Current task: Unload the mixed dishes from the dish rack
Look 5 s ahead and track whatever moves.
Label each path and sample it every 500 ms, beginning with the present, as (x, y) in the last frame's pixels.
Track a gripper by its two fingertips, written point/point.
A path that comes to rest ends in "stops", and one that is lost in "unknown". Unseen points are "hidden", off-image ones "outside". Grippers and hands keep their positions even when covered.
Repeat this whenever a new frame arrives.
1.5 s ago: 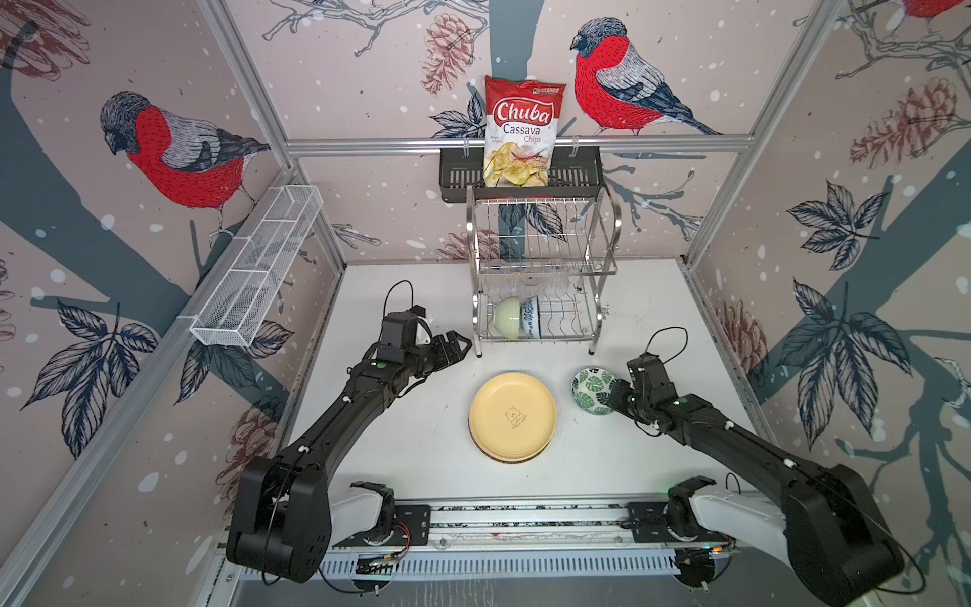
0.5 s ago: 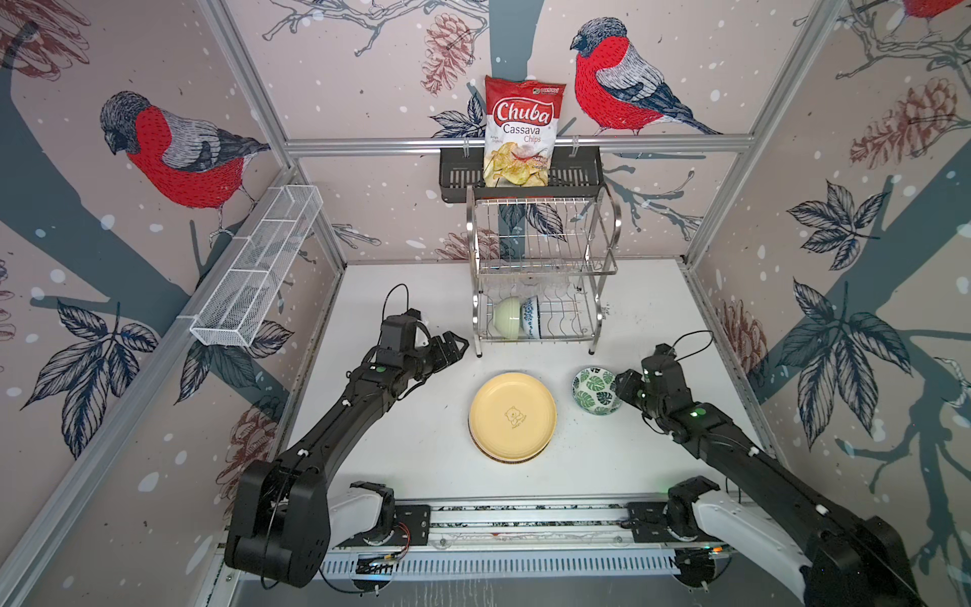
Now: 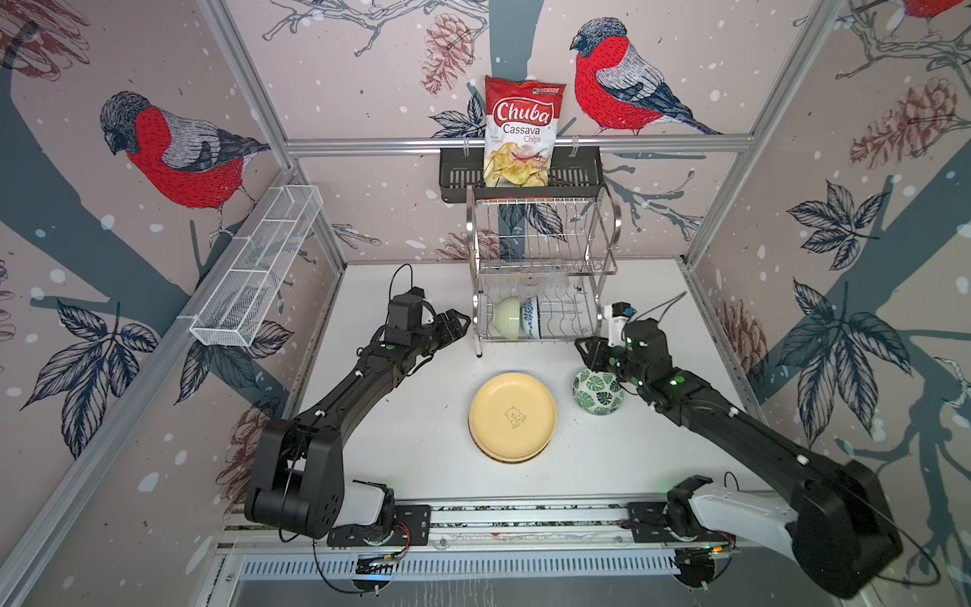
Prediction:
blue and white patterned bowl: (529, 317) (529, 317) (529, 317) (529, 317) (530, 317) (533, 317) (534, 315) (540, 310) (549, 323) (556, 347) (561, 372)
robot's left gripper: (449, 331)/(469, 319) (458, 325)/(477, 315) (467, 319)/(479, 313) (468, 319)/(479, 313) (469, 319)/(479, 314) (469, 319)/(480, 314) (470, 318)/(480, 314) (469, 318)/(480, 313) (463, 317)/(474, 312) (455, 318)/(472, 311) (453, 329)/(477, 322)
robot's right gripper: (575, 341)/(585, 342) (533, 320)/(544, 319) (525, 308)/(535, 308) (523, 308)/(528, 308) (525, 310)/(527, 311) (532, 307)/(533, 308) (535, 303)/(535, 304) (540, 300)/(539, 301) (553, 311)/(552, 312) (547, 338)/(547, 338) (548, 371)/(550, 370)

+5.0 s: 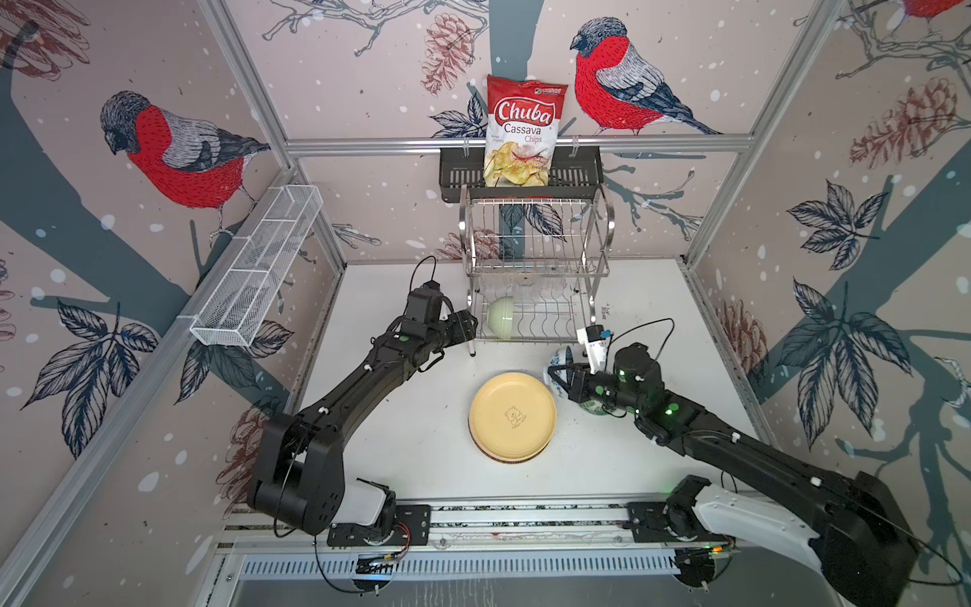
blue and white patterned bowl: (561, 372) (550, 374) (539, 376) (529, 377) (526, 371) (524, 368) (522, 369) (523, 369) (537, 367) (553, 365) (568, 368)
robot's left gripper: (453, 329)/(477, 322) (462, 343)/(496, 342) (487, 350)/(520, 353) (497, 349)/(529, 351) (508, 367)/(520, 368) (509, 373)/(511, 373) (508, 376)/(511, 376) (511, 367)/(513, 367) (503, 368)/(506, 368) (501, 359)/(517, 360) (475, 333)/(497, 331)
robot's right gripper: (548, 371)/(550, 370) (540, 381)/(543, 379) (529, 386)/(531, 383) (512, 408)/(514, 404) (507, 401)/(509, 397) (501, 399)/(512, 382) (510, 371)/(522, 357) (532, 363)/(547, 357) (529, 363)/(532, 361) (548, 359)/(551, 358) (593, 372)/(596, 372)

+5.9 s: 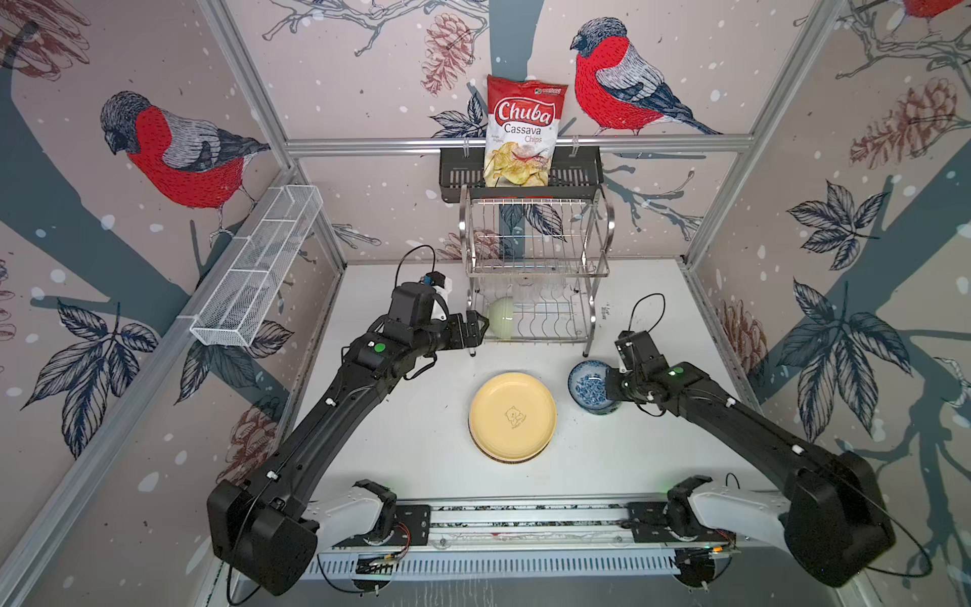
robot's right gripper: (610, 385)/(614, 385) (611, 389)/(615, 389) (609, 388)/(621, 389) (620, 384)/(624, 385) (618, 385)/(622, 386) (591, 371)/(598, 372) (540, 336)/(552, 335) (513, 313)/(524, 311) (502, 309)/(512, 308) (500, 306)/(510, 306) (495, 307)/(502, 308)

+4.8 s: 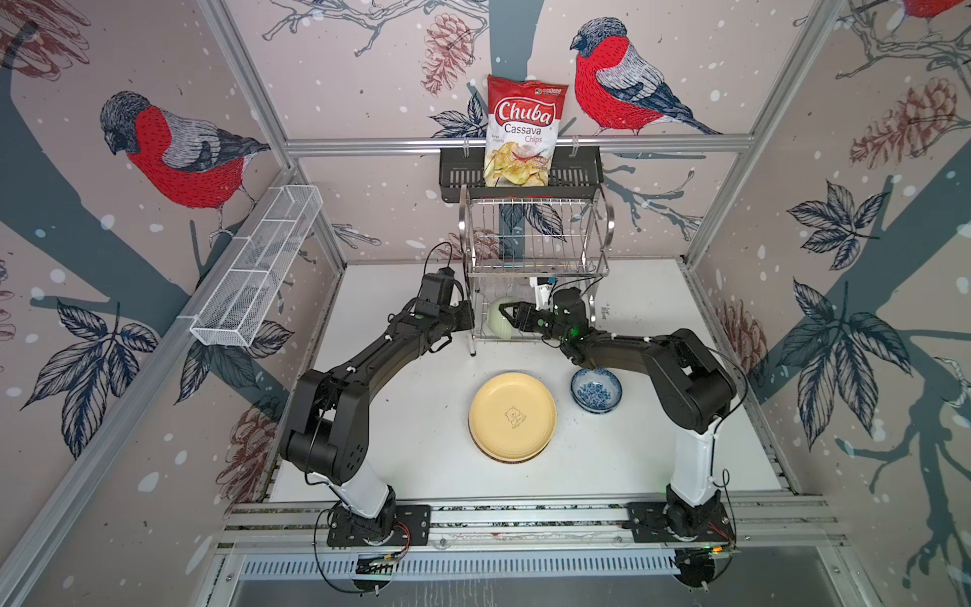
pale green bowl: (501, 317) (501, 317) (504, 317) (505, 317) (502, 313) (503, 311) (505, 311) (507, 315) (515, 327) (535, 348) (559, 363)
robot's right gripper: (499, 308)/(508, 309) (492, 307)/(496, 309) (498, 306)/(499, 307) (502, 303)/(502, 305) (502, 299)/(501, 300) (501, 297)/(500, 299) (502, 294)/(501, 295) (506, 301)/(505, 303) (514, 315)/(513, 316) (517, 341)/(519, 341) (545, 368)/(548, 367)

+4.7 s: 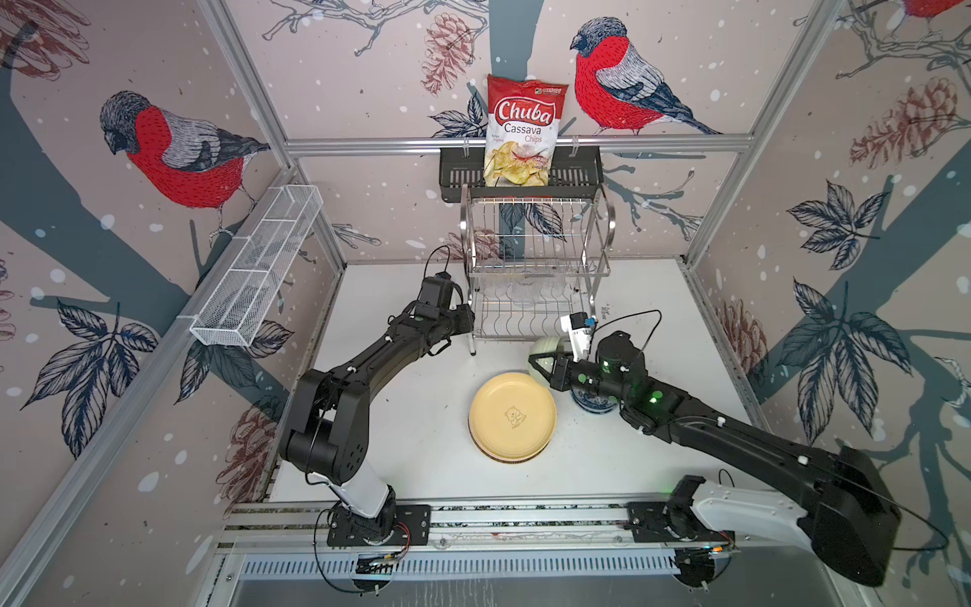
pale green bowl: (546, 358) (567, 366) (575, 369) (559, 371) (537, 390) (532, 391) (532, 384) (532, 379) (528, 384) stops
robot's left gripper: (460, 319)/(474, 316) (460, 328)/(488, 324) (452, 329)/(483, 326) (445, 328)/(479, 327) (469, 332)/(501, 331) (500, 363)/(528, 368) (515, 380)/(524, 382) (515, 380)/(518, 381) (514, 386)/(517, 386) stops
robot's right gripper: (529, 359)/(532, 359) (549, 370)/(552, 369) (544, 373)/(548, 371) (532, 388)/(536, 384) (517, 426)/(520, 420) (514, 429)/(515, 423) (513, 415)/(515, 410) (515, 410)/(520, 397) (504, 408)/(516, 383) (540, 350)/(559, 337) (526, 359)/(541, 352)

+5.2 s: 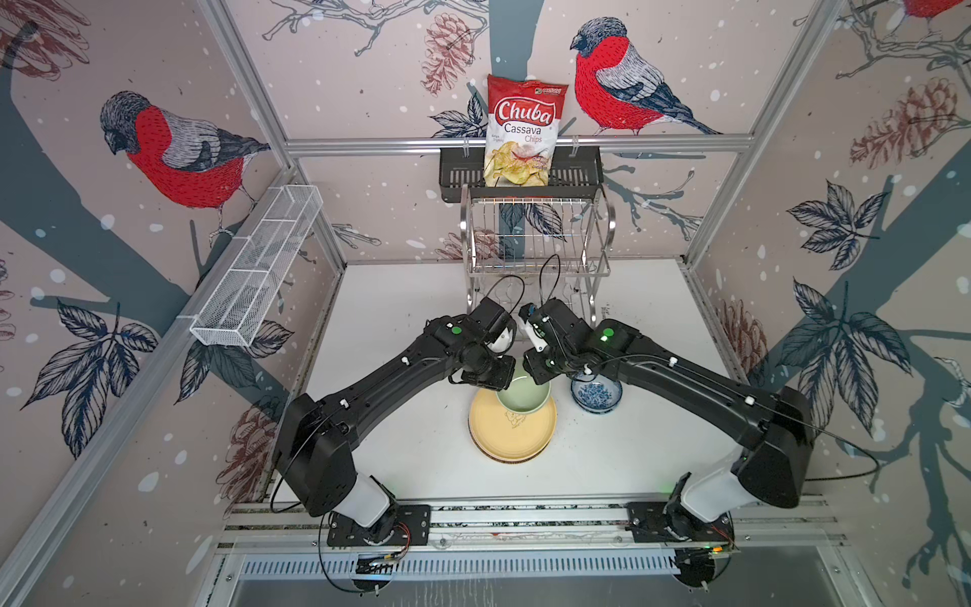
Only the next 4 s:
pale green bowl: (523, 388) (519, 390) (531, 376) (569, 369) (596, 379) stops
robot's left gripper: (506, 383)/(509, 384) (503, 381)/(506, 382) (490, 356)/(515, 358) (474, 343)/(504, 344) (463, 346)/(496, 346) (457, 351)/(490, 350) stops
robot's right gripper: (524, 367)/(535, 361) (531, 375)/(535, 373) (546, 368)/(550, 366) (584, 364)/(588, 363) (613, 377)/(617, 377) (616, 380)/(620, 381) stops

